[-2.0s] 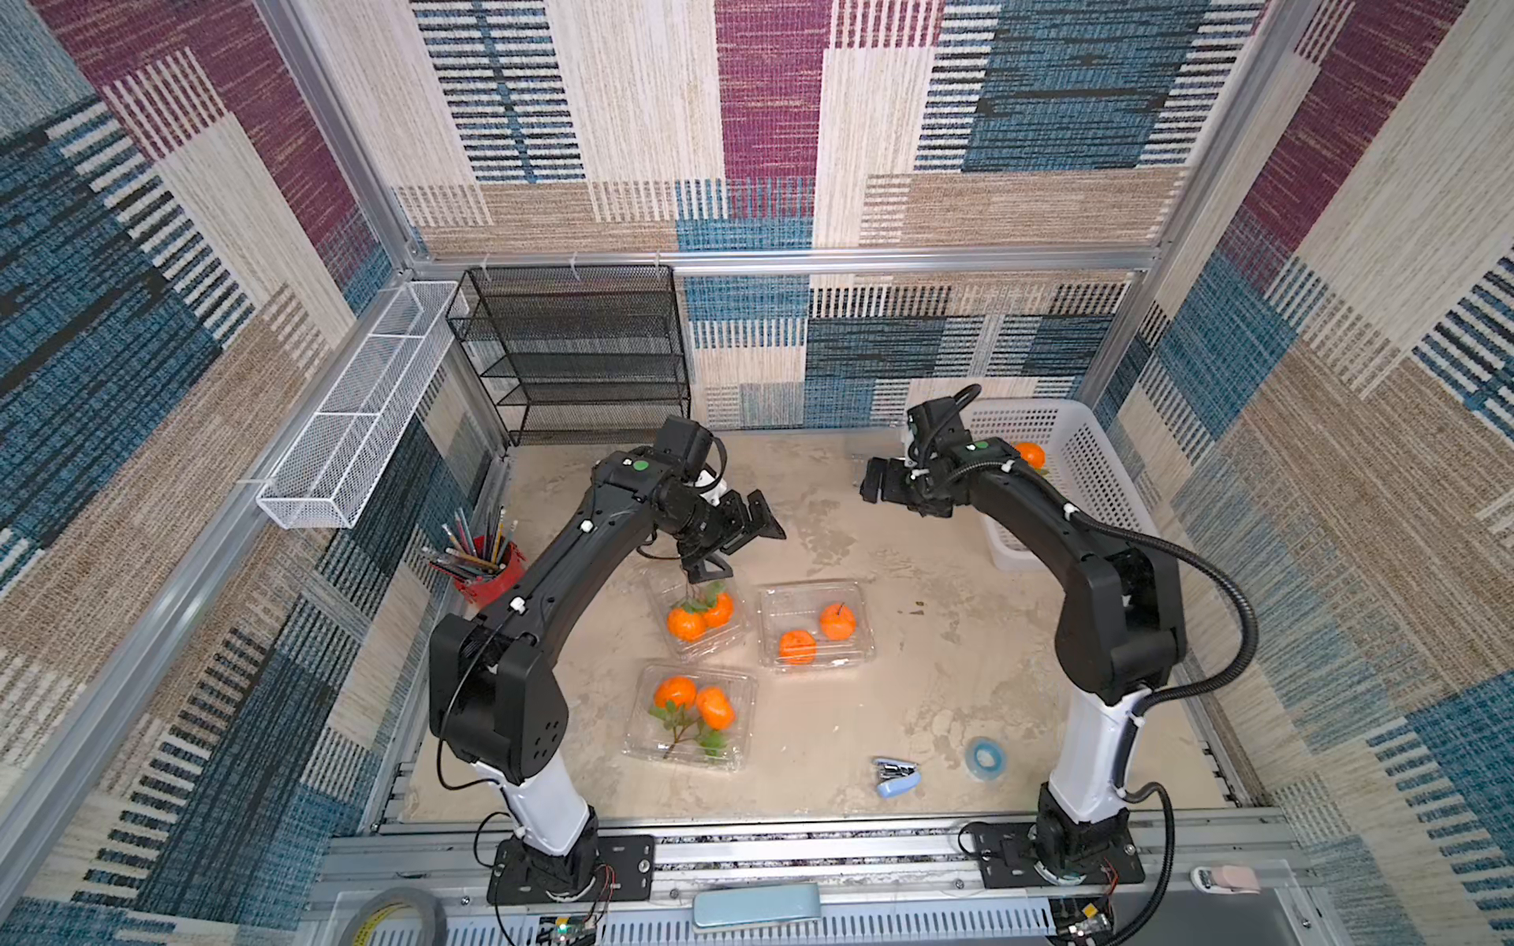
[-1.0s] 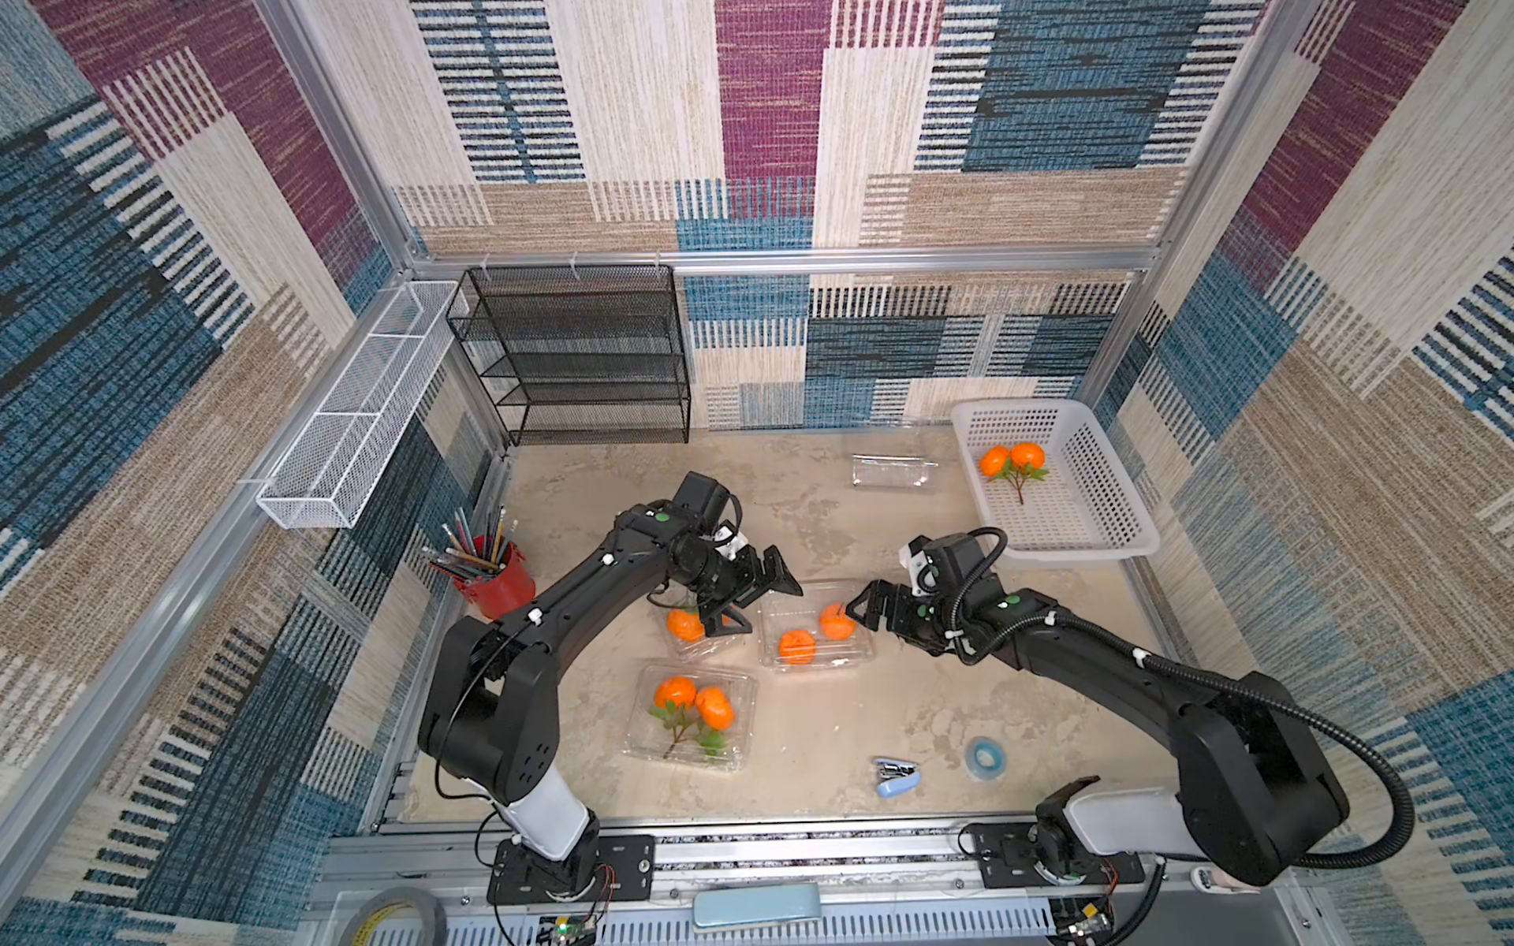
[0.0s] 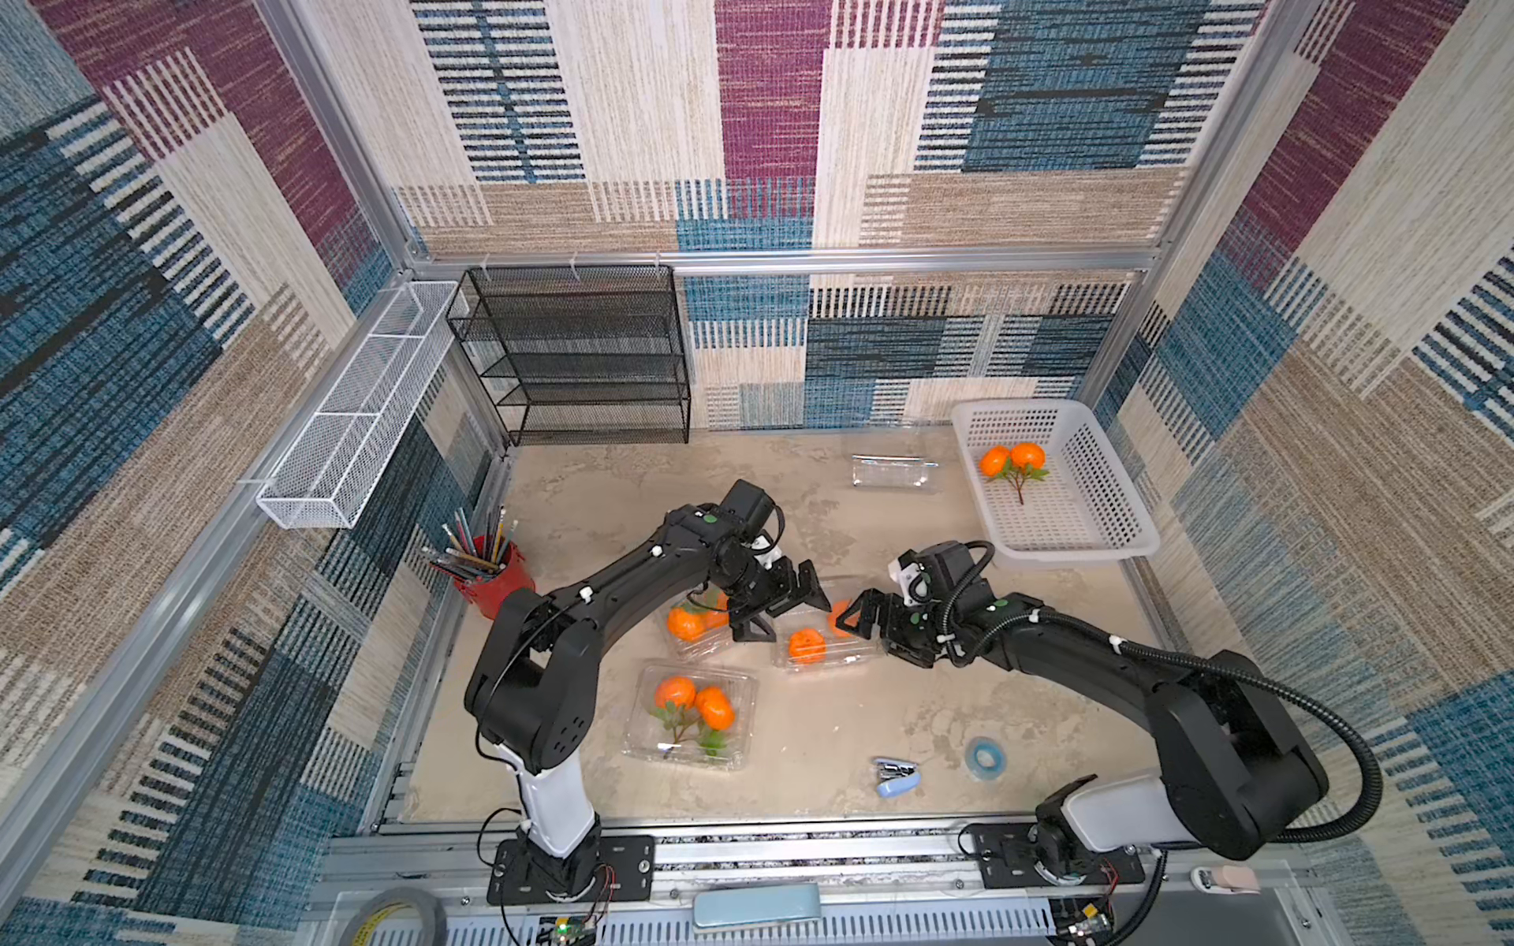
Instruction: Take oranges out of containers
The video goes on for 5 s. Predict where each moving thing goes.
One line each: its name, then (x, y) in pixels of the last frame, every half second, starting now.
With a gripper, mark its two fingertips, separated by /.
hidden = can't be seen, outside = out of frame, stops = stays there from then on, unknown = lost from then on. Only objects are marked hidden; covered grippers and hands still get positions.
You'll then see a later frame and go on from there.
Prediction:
clear clamshell with two plain oranges: (826, 622) (847, 608) (849, 590) (836, 582) (837, 584) (834, 579) (835, 575) (832, 575) (828, 575) stops
robot's left gripper: (777, 638)/(829, 609) (810, 621)/(862, 593) (810, 582)/(860, 552) (788, 572)/(838, 541) (779, 580)/(829, 549) (781, 570)/(830, 541) (786, 559)/(835, 531) (787, 576)/(835, 549) (793, 567)/(839, 538) (789, 541)/(834, 511) (776, 536)/(820, 506)
robot's right gripper: (838, 624)/(880, 646) (861, 608)/(902, 635) (854, 592)/(889, 619) (874, 577)/(912, 604) (856, 561)/(892, 582) (836, 575)/(871, 597) (867, 564)/(896, 592) (864, 560)/(887, 587) (863, 560)/(881, 587) stops

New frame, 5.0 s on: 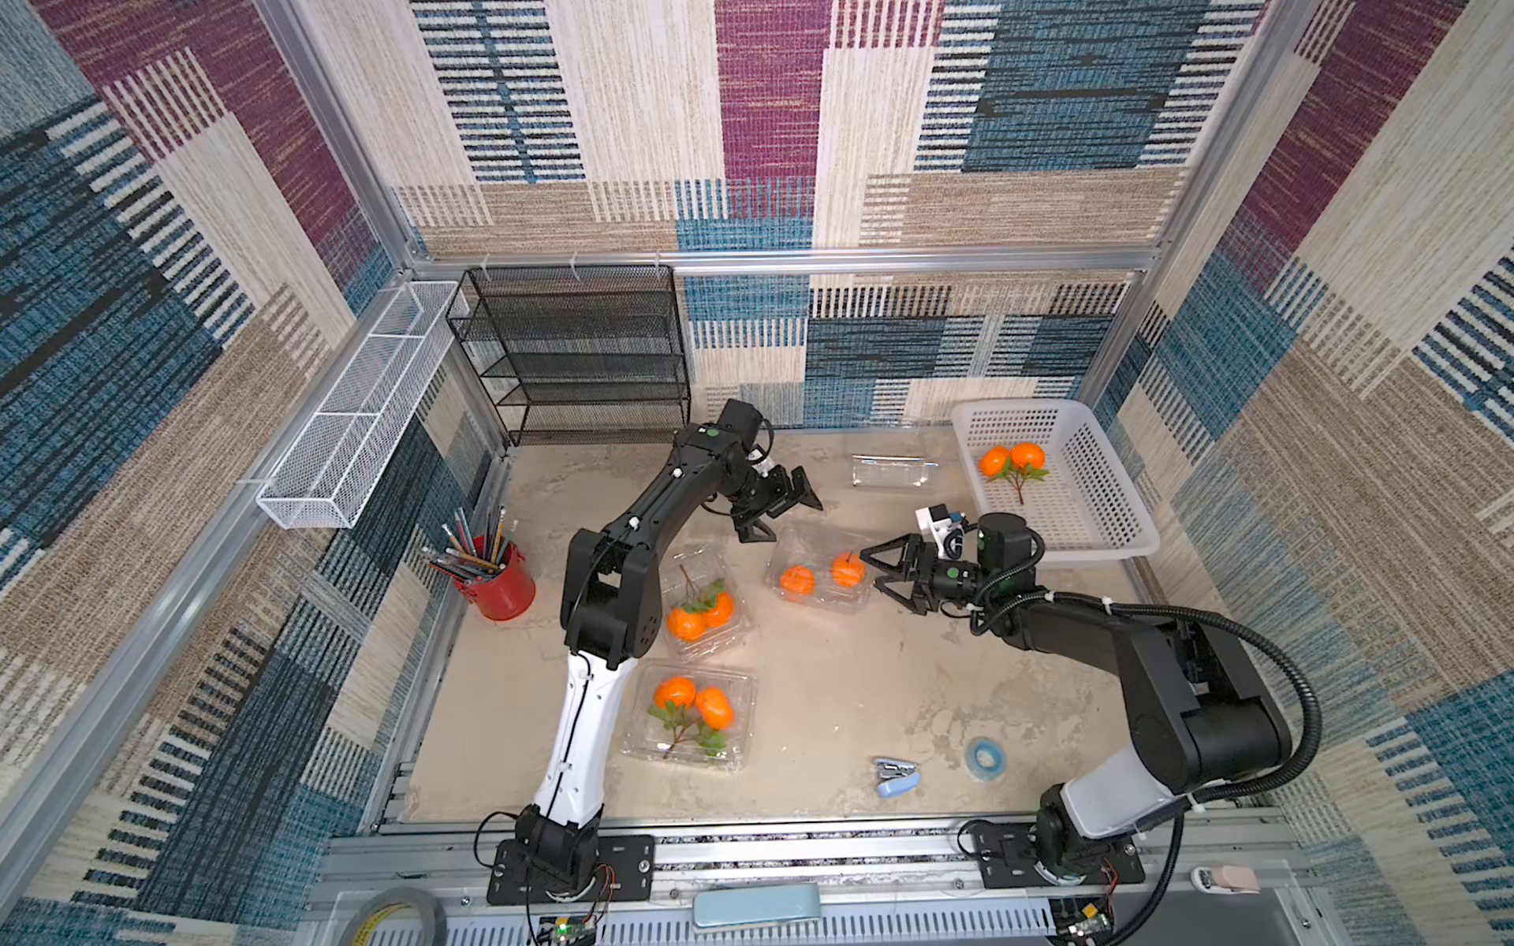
clear clamshell with two plain oranges: (821, 568) (823, 568) (825, 570) (828, 573) (829, 565) (830, 554) (830, 544) stops
robot's left gripper: (778, 537)/(821, 507) (784, 548)/(828, 518) (794, 548)/(839, 518) (798, 539)/(843, 509) (782, 499)/(832, 472) (703, 514)/(762, 496) (728, 553)/(767, 514) (790, 571)/(819, 526) (799, 594)/(821, 546) stops
robot's right gripper: (862, 555)/(874, 582) (861, 552)/(869, 578) (861, 552)/(866, 578) (865, 565)/(867, 583) (868, 555)/(869, 573) (866, 538)/(867, 553) stops

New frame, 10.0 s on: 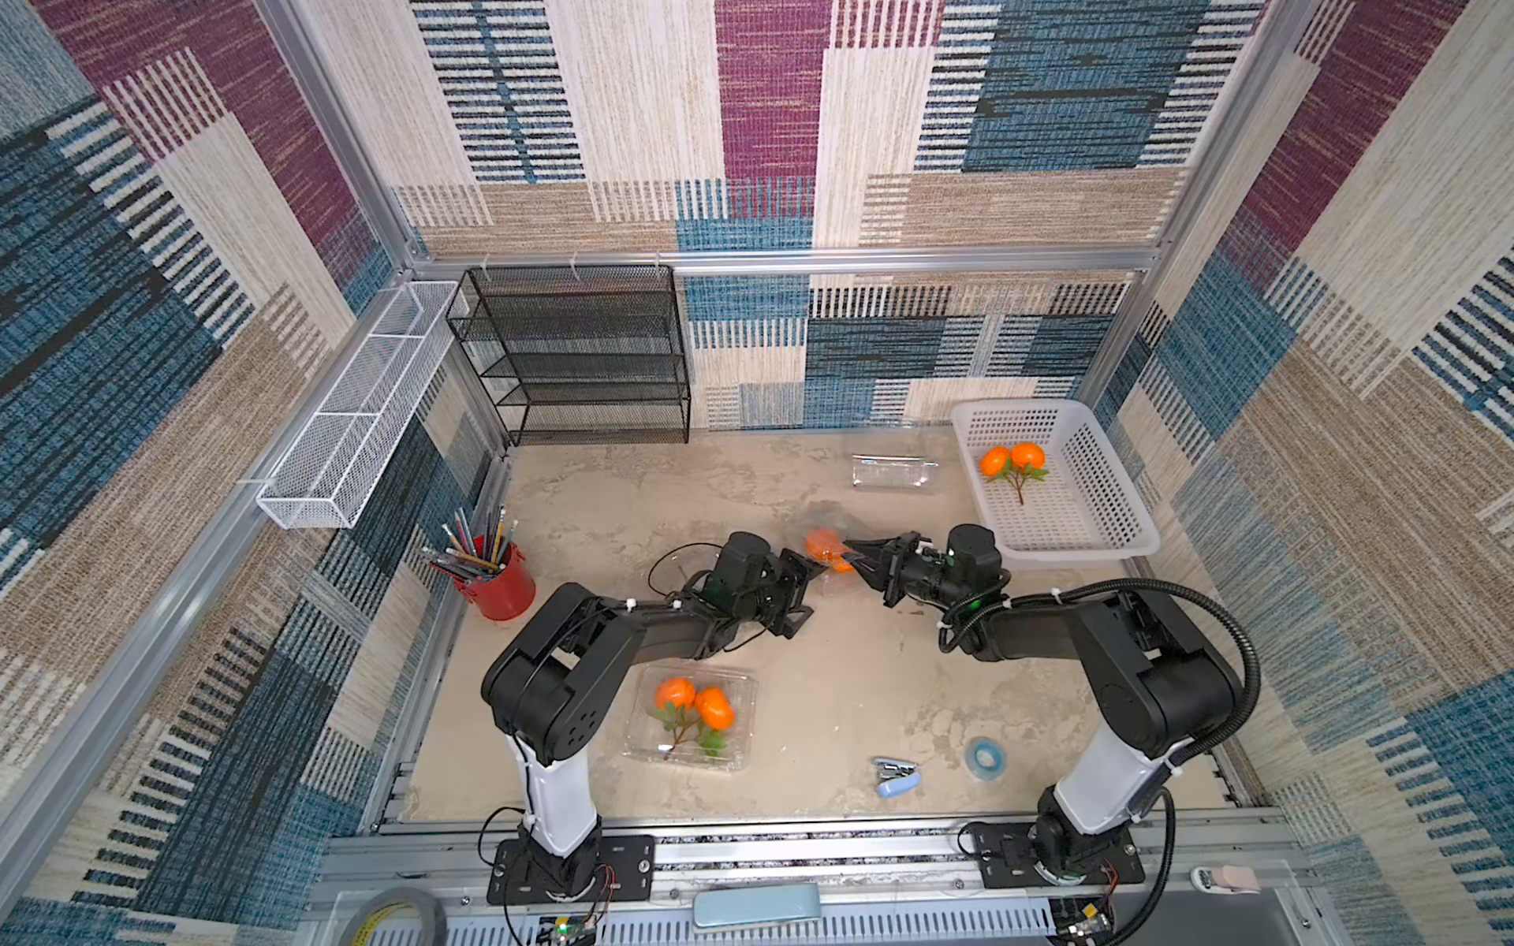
clear clamshell with two plain oranges: (830, 544) (828, 546) (826, 546) (825, 546) (825, 547) (836, 549) (851, 552) stops
robot's left gripper: (812, 607)/(825, 566) (806, 622)/(822, 580) (806, 628)/(824, 587) (804, 632)/(824, 591) (802, 618)/(827, 575) (781, 577)/(816, 530) (766, 532)/(814, 501) (796, 537)/(842, 508) (809, 554)/(848, 531) (798, 577)/(837, 556) (795, 567)/(837, 545)
robot's right gripper: (845, 542)/(843, 554) (849, 537)/(846, 548) (849, 527)/(845, 538) (851, 524)/(847, 535) (864, 517)/(862, 529) (873, 523)/(878, 541) (878, 517)/(897, 547) (886, 529)/(917, 553) (881, 526)/(907, 547) (888, 527)/(923, 546) (896, 544)/(937, 560)

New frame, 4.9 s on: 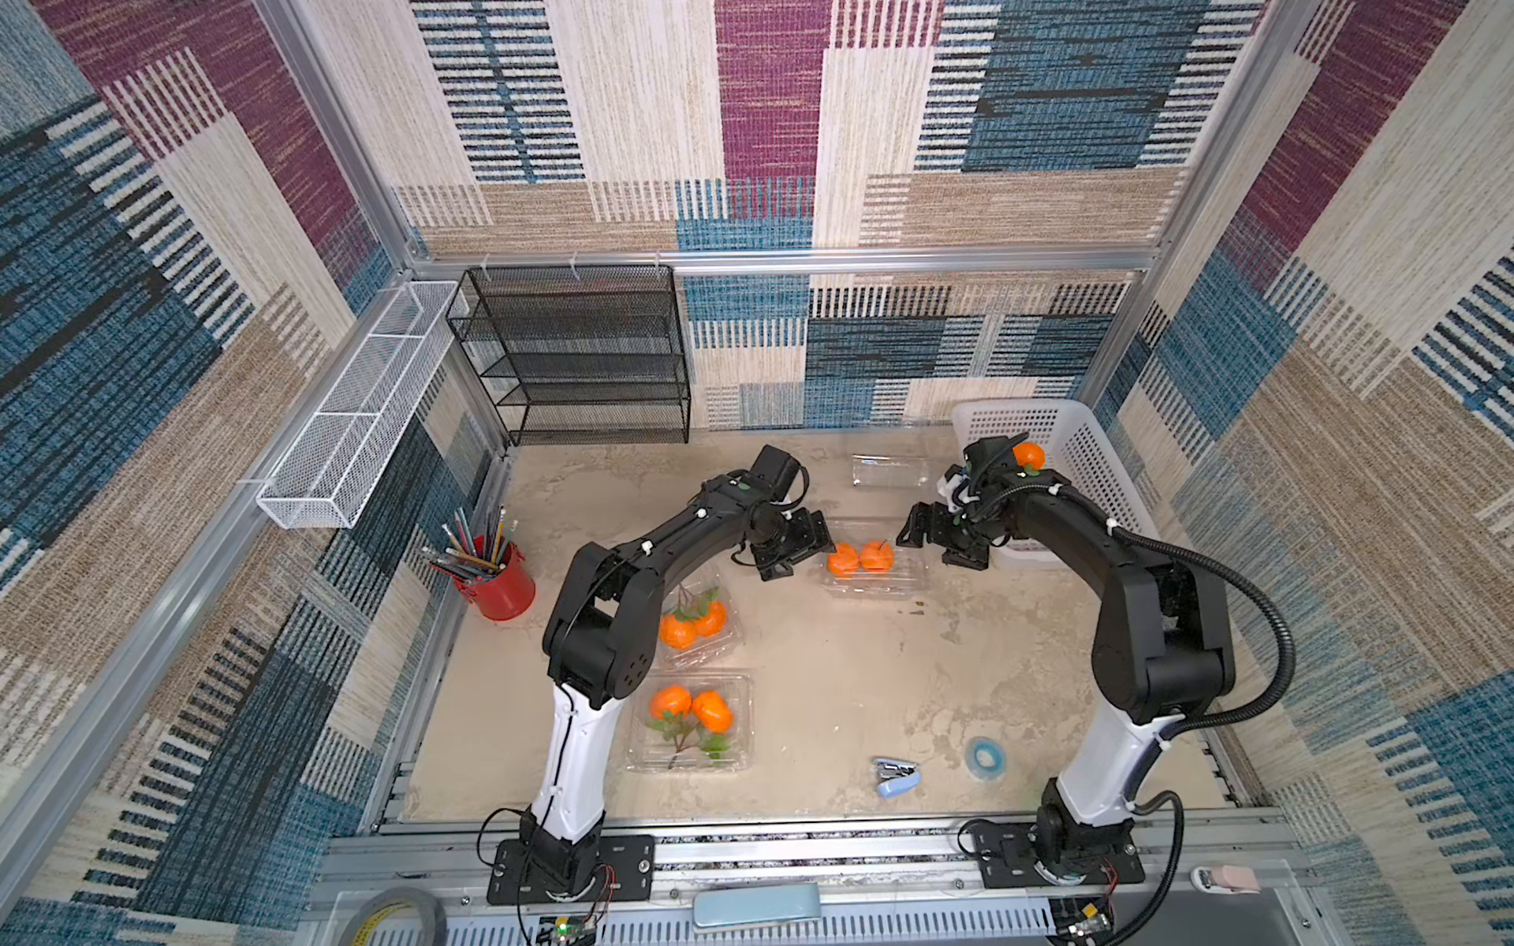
clear clamshell with two plain oranges: (866, 556) (842, 546) (828, 534) (828, 533) (828, 533) (828, 544) (830, 575) stops
robot's left gripper: (795, 572)/(836, 550) (779, 559)/(824, 535) (747, 552)/(796, 525) (749, 516)/(800, 494) (754, 499)/(802, 481) (768, 528)/(813, 510) (761, 552)/(810, 535) (765, 558)/(813, 535) (776, 572)/(818, 541) stops
robot's right gripper: (898, 541)/(941, 558) (856, 537)/(886, 545) (846, 508)/(884, 517) (855, 552)/(895, 578) (851, 537)/(884, 571) (850, 542)/(886, 568) (850, 545)/(887, 569) (850, 560)/(879, 590) (842, 558)/(864, 590) (838, 552)/(857, 586) (829, 548)/(841, 582)

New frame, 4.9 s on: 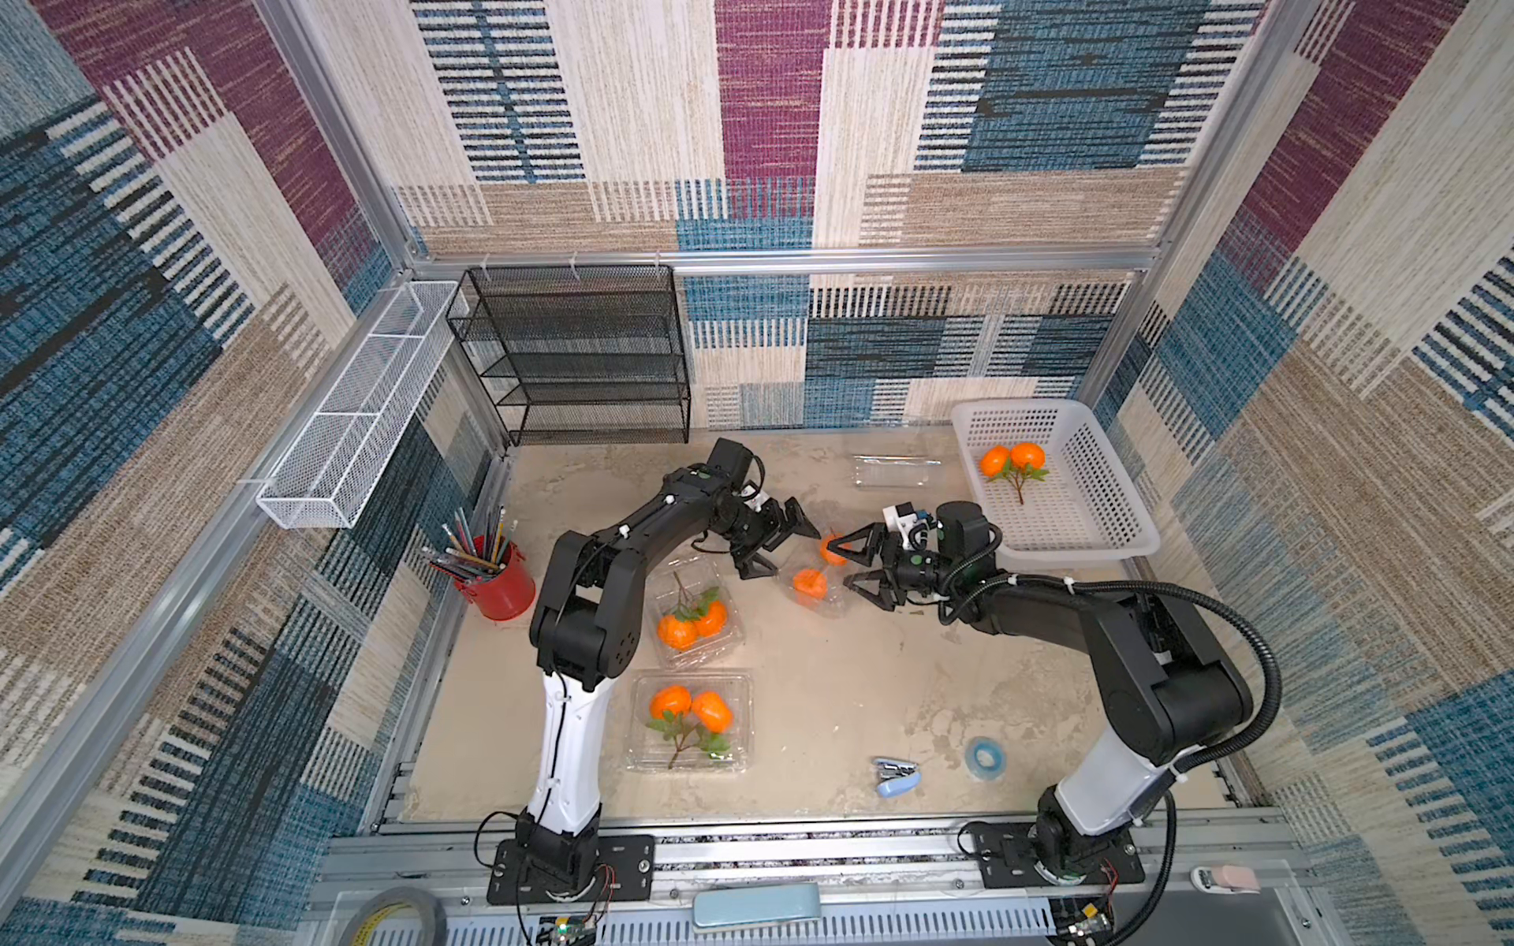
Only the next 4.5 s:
clear clamshell with two plain oranges: (821, 572) (826, 570) (828, 558) (826, 553) (825, 548) (823, 544) (824, 541) (827, 536) (822, 536) (815, 537)
robot's left gripper: (781, 572)/(820, 537) (783, 562)/(815, 520) (758, 563)/(788, 520) (760, 575)/(783, 532) (773, 577)/(794, 534) (776, 578)/(798, 536) stops
robot's right gripper: (829, 547)/(843, 580) (839, 547)/(842, 574) (843, 545)/(843, 563) (841, 537)/(841, 550) (842, 536)/(841, 549) (843, 531)/(841, 542) (841, 534)/(840, 545) (836, 539)/(836, 549) (833, 536)/(832, 546) (829, 526)/(827, 537)

